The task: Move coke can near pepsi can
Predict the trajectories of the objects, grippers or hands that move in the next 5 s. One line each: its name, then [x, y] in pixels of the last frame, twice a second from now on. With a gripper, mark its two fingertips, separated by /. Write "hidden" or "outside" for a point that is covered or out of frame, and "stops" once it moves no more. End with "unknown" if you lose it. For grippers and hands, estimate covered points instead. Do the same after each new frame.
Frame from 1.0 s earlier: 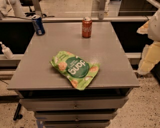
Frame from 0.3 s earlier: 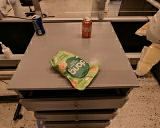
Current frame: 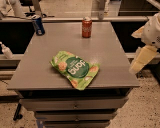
red Coca-Cola can: [87, 27] [87, 27] [87, 27] [87, 27] [87, 27] [87, 27] [87, 27] [87, 27] [87, 27] [87, 27] [86, 24]
robot gripper: [132, 72]/[132, 35] [119, 63]/[126, 33] [109, 53]/[121, 28] [104, 47]/[118, 25] [102, 45]/[118, 24] [97, 40]/[114, 24] [92, 36]/[108, 24] [87, 33]/[100, 22] [81, 30]/[94, 20] [80, 28]/[87, 21] [79, 25]/[83, 20]

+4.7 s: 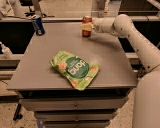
red Coca-Cola can: [87, 26] [85, 23] [79, 21] [71, 20] [63, 20] [55, 22] [52, 23] [51, 25] [50, 26] stops
robot gripper: [81, 27]/[85, 22] [78, 24]/[83, 19] [73, 21]/[77, 17] [65, 20]/[68, 15] [56, 21]/[60, 16] [49, 22]/[53, 17] [46, 24]/[50, 19] [44, 26]/[49, 20] [44, 26]/[48, 21] [43, 27]/[47, 21] [41, 29]/[48, 20]

